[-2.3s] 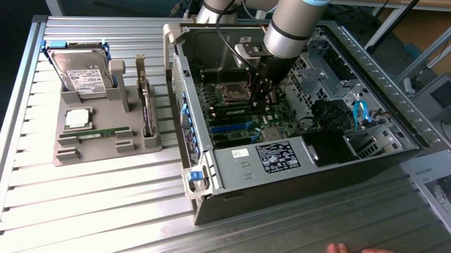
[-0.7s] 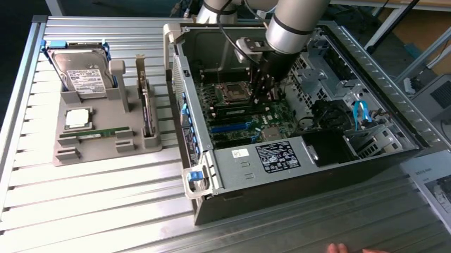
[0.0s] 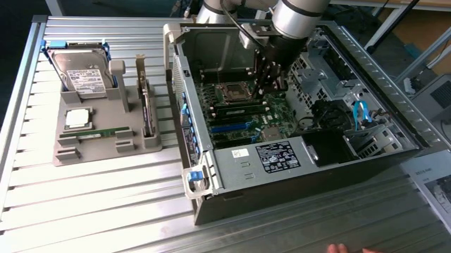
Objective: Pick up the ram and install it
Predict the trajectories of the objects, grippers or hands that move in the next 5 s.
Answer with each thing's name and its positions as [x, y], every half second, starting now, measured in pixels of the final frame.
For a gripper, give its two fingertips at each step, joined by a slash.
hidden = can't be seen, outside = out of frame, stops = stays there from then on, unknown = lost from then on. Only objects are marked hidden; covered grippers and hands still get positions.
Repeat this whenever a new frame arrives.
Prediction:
black robot gripper: [258, 98]/[257, 95] [260, 94]/[260, 91] [264, 88]/[263, 85] [266, 84]/[265, 81] [267, 82]/[266, 79] stops

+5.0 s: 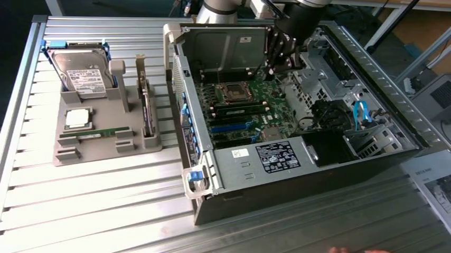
black robot gripper: [268, 80]/[268, 78] [271, 80]/[270, 78] [273, 79]/[272, 77] [275, 79]/[274, 77] [273, 83]/[273, 81] [272, 87]/[271, 85] [270, 91]/[269, 89] [267, 95]/[267, 93] [266, 98]/[265, 95] [265, 100]/[264, 97] [264, 101]/[264, 99]

